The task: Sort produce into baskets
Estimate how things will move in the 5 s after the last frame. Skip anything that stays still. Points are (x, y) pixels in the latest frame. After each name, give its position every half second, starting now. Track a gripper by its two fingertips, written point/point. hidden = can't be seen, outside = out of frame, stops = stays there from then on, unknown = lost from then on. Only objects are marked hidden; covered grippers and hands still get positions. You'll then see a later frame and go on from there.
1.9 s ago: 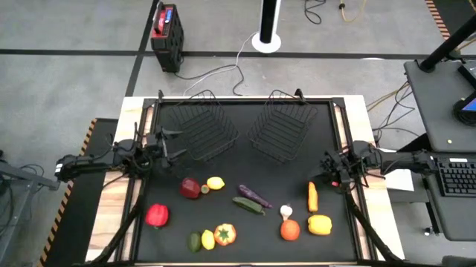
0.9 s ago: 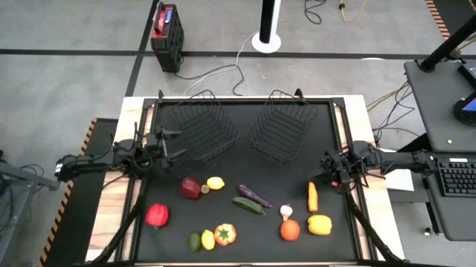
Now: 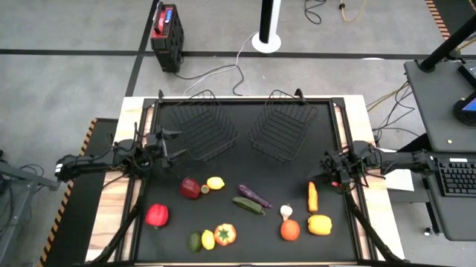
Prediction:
left gripper: (187, 150)/(184, 132) (185, 148)/(183, 132) (183, 147)/(183, 131) (182, 145)/(183, 131) (182, 144)/(182, 131) (181, 144)/(181, 131) (178, 142)/(179, 131) (176, 141)/(176, 131) (188, 148)/(186, 136) (201, 156)/(196, 140) (195, 171)/(196, 155)
right gripper: (312, 178)/(321, 162) (312, 177)/(321, 161) (313, 176)/(322, 160) (314, 175)/(321, 160) (314, 175)/(316, 160) (315, 171)/(312, 153) (310, 169)/(307, 155) (289, 159)/(287, 155) (298, 171)/(292, 162) (306, 182)/(297, 169) (311, 193)/(299, 181)

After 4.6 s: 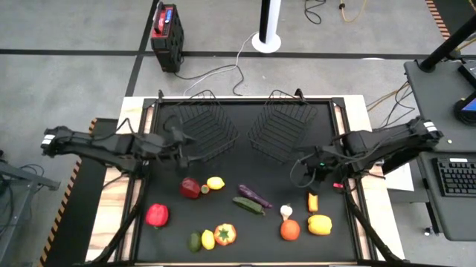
orange carrot: (312, 197) (312, 197) (312, 197) (312, 197) (312, 197) (312, 197) (314, 198) (316, 198) (305, 186) (289, 166) (289, 145)
left gripper: (204, 157)/(198, 141) (193, 175)/(196, 159) (187, 186)/(202, 168) (189, 187)/(207, 167) (190, 188)/(210, 168) (190, 188)/(210, 168) (192, 189)/(212, 169) (195, 190)/(214, 171) (199, 192)/(218, 171) (205, 191)/(222, 170) (215, 183)/(223, 161)
right gripper: (308, 185)/(297, 171) (312, 195)/(299, 183) (315, 202)/(300, 192) (312, 200)/(300, 193) (317, 199)/(301, 194) (318, 195)/(304, 197) (319, 193)/(307, 197) (319, 192)/(309, 197) (309, 181)/(300, 187) (295, 163)/(287, 170) (293, 142)/(285, 149)

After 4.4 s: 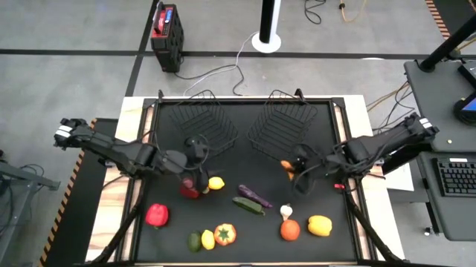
orange carrot: (289, 170) (289, 149) (288, 128) (288, 117) (289, 120) (285, 123) (281, 123) stops
left gripper: (203, 193)/(222, 171) (213, 185)/(223, 163) (223, 177)/(224, 154) (229, 172)/(225, 149) (229, 172)/(224, 150) (229, 172)/(224, 150) (228, 176)/(225, 153) (226, 181)/(227, 157) (231, 186)/(226, 165) (216, 210)/(213, 183) (207, 212)/(195, 178)
right gripper: (295, 167)/(287, 174) (294, 146)/(285, 153) (292, 125)/(284, 131) (291, 114)/(283, 121) (292, 117)/(283, 124) (293, 117)/(280, 126) (291, 124)/(278, 127) (286, 136)/(279, 125) (287, 168)/(282, 156) (284, 186)/(278, 173) (277, 185)/(274, 172)

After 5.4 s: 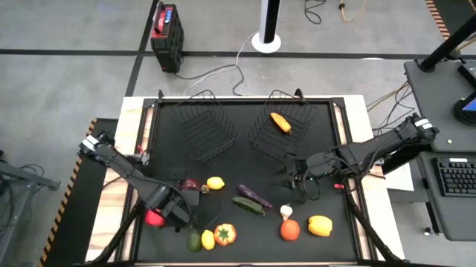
dark red apple: (190, 188) (190, 188) (190, 188) (190, 188) (190, 188) (190, 189) (191, 189) (194, 173) (199, 145) (204, 117) (204, 121)
left gripper: (202, 200)/(183, 176) (203, 197)/(184, 177) (203, 197)/(184, 177) (203, 196)/(184, 177) (202, 195)/(184, 177) (201, 195)/(184, 179) (200, 195)/(185, 181) (200, 179)/(191, 166) (200, 153)/(200, 141) (201, 126)/(209, 116) (200, 130)/(213, 120)

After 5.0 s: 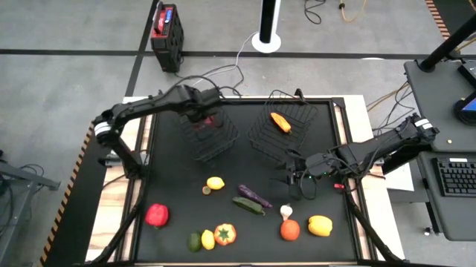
dark red apple: (204, 121) (204, 122) (204, 123) (204, 124) (205, 125) (205, 126) (205, 127) stops
left gripper: (200, 130)/(213, 120) (200, 131)/(213, 121) (200, 131)/(213, 122) (201, 132)/(213, 123) (202, 134)/(213, 124) (202, 135)/(213, 125) (202, 135)/(213, 125) (201, 137)/(213, 127) stops

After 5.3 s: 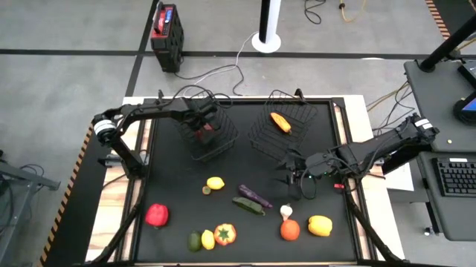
left gripper: (197, 141)/(219, 128) (198, 138)/(220, 124) (198, 148)/(217, 132) (188, 177)/(203, 157) (182, 195)/(202, 179) stops
right gripper: (271, 179)/(274, 168) (271, 179)/(274, 168) (272, 183)/(272, 172) (278, 204)/(270, 188) (277, 214)/(267, 200) (272, 215)/(268, 199) (268, 215)/(269, 199) (263, 215)/(268, 198) (263, 215)/(268, 198) stops

